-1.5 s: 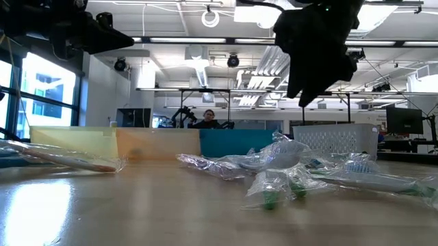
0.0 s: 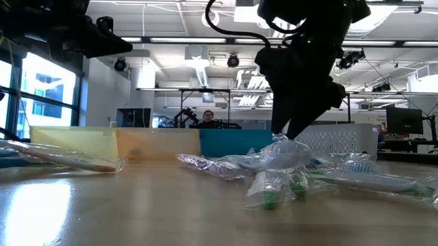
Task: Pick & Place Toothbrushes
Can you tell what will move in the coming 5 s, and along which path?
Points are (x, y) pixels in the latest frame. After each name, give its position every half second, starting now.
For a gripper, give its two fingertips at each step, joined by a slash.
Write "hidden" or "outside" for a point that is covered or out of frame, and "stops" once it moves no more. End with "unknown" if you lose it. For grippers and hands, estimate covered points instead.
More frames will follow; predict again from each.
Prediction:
wrapped blue and white toothbrush: (323, 165) (323, 165) (323, 165) (323, 164) (322, 164) (320, 160) (313, 145) (307, 129) (295, 113) (263, 93) (243, 77)
robot's left gripper: (131, 48)/(130, 48) (131, 48)/(130, 48) (131, 48)/(130, 48) (131, 48)/(130, 48) (131, 49)/(130, 49) (131, 48)/(130, 49) (131, 48)/(130, 49) (131, 48)/(130, 49) (131, 52)/(130, 52) (132, 49)/(131, 50) (140, 45)/(139, 45)
robot's right gripper: (274, 134)/(288, 139) (274, 134)/(288, 139) (273, 134)/(287, 139) (274, 134)/(288, 139) (270, 147)/(285, 153) (274, 148)/(278, 149) (277, 150)/(277, 150) (271, 122)/(272, 122) (263, 85)/(263, 85) (242, 59)/(242, 59) (233, 44)/(233, 45)

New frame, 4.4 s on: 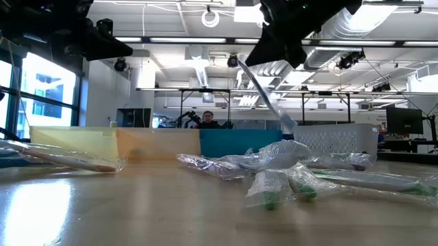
wrapped blue and white toothbrush: (268, 98) (243, 77) (241, 78) (225, 67) (207, 58) (199, 59) (201, 61) (201, 60) (200, 60) (200, 60) (190, 62)
robot's left gripper: (131, 51)/(131, 52) (138, 43)/(137, 43) (146, 62)/(146, 62) (161, 53)/(160, 52) (172, 52)/(172, 49) (187, 52)/(186, 47) (204, 58)/(202, 53) (205, 57)/(204, 55) (204, 58)/(204, 58) (204, 56)/(204, 56) (200, 56)/(200, 56)
robot's right gripper: (246, 64)/(246, 64) (234, 44)/(234, 44) (231, 47)/(231, 47) (223, 31)/(223, 31) (209, 22)/(209, 22) (203, 25)/(204, 25) (203, 24)/(203, 25) (203, 25)/(203, 25) (201, 24)/(201, 24) (200, 21)/(201, 23) (214, 11)/(223, 20)

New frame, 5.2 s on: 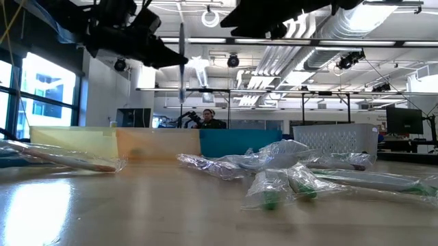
wrapped blue and white toothbrush: (183, 63) (164, 94) (160, 113) (161, 121) hidden hidden hidden hidden hidden hidden hidden
robot's left gripper: (186, 62)/(186, 62) (167, 93)/(167, 93) (164, 116)/(165, 116) (162, 123)/(163, 123) (163, 122)/(165, 121) (165, 119)/(167, 118) (166, 115)/(168, 115) (175, 74)/(175, 74) (173, 57)/(172, 58) (172, 39)/(170, 39) (158, 28)/(155, 30)
robot's right gripper: (222, 24)/(231, 32) (223, 29)/(232, 36) (223, 31)/(232, 38) (224, 32)/(232, 39) (224, 33)/(233, 41) (224, 33)/(233, 41) (224, 33)/(233, 41) (224, 34)/(233, 41) (224, 34)/(233, 41) (224, 34)/(233, 42) (227, 41)/(235, 48)

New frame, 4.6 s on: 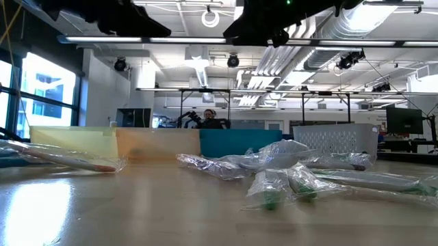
robot's left gripper: (170, 33)/(167, 34) (156, 29)/(154, 31) (154, 40)/(150, 43) (149, 53)/(145, 56) (149, 54)/(144, 58) (157, 21)/(155, 26) (157, 23)/(156, 29) (154, 42)/(152, 46) (149, 35)/(142, 32) (131, 37)/(119, 35) (113, 65)/(98, 63)
robot's right gripper: (224, 35)/(233, 43) (230, 40)/(238, 47) (258, 36)/(264, 48) (280, 63)/(292, 78) (300, 89)/(317, 101) (289, 99)/(302, 105) (284, 98)/(296, 105) (248, 55)/(254, 69) (240, 43)/(245, 57) stops

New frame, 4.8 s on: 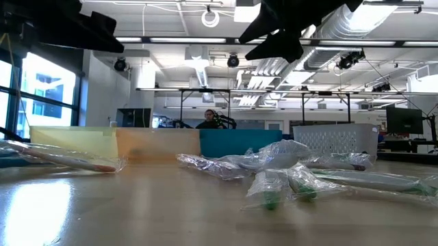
wrapped red and white toothbrush: (62, 157) (62, 157) (62, 157) (62, 158) (62, 158) (79, 139) (122, 89) (165, 39) (186, 8) hidden (179, 22)
robot's left gripper: (122, 49)/(109, 47) (93, 76)/(71, 72) (84, 107)/(62, 104) (67, 144)/(44, 143) (61, 167)/(37, 168) (57, 168)/(53, 169) (89, 133)/(87, 133) (173, 55)/(172, 55) outside outside outside
robot's right gripper: (239, 42)/(246, 57) (240, 43)/(245, 57) (240, 44)/(246, 58) (241, 44)/(246, 58) (241, 44)/(246, 58) (241, 44)/(246, 58) (243, 40)/(246, 55) (257, 6)/(255, 26) outside/(242, 2) outside outside/(216, 1)

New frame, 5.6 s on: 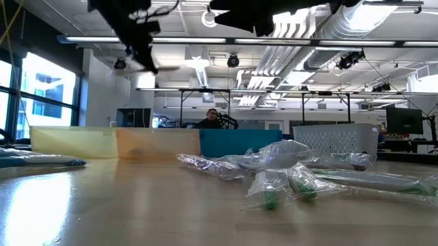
wrapped red and white toothbrush: (146, 70) (105, 111) (103, 124) hidden hidden hidden hidden hidden hidden hidden hidden
robot's left gripper: (154, 74)/(154, 74) (116, 114)/(117, 114) (109, 125)/(110, 126) (111, 125)/(117, 126) (130, 98)/(131, 98) (121, 56)/(121, 56) (120, 58)/(120, 58) (113, 45)/(113, 45) (111, 58)/(111, 58) stops
robot's right gripper: (211, 5)/(215, 19) (213, 15)/(217, 27) (214, 16)/(217, 28) (214, 16)/(217, 28) (214, 15)/(217, 28) (213, 14)/(218, 29) (213, 14)/(218, 30) (213, 14)/(218, 31) (230, 48)/(240, 63) (294, 106)/(307, 113) (306, 137)/(323, 140)

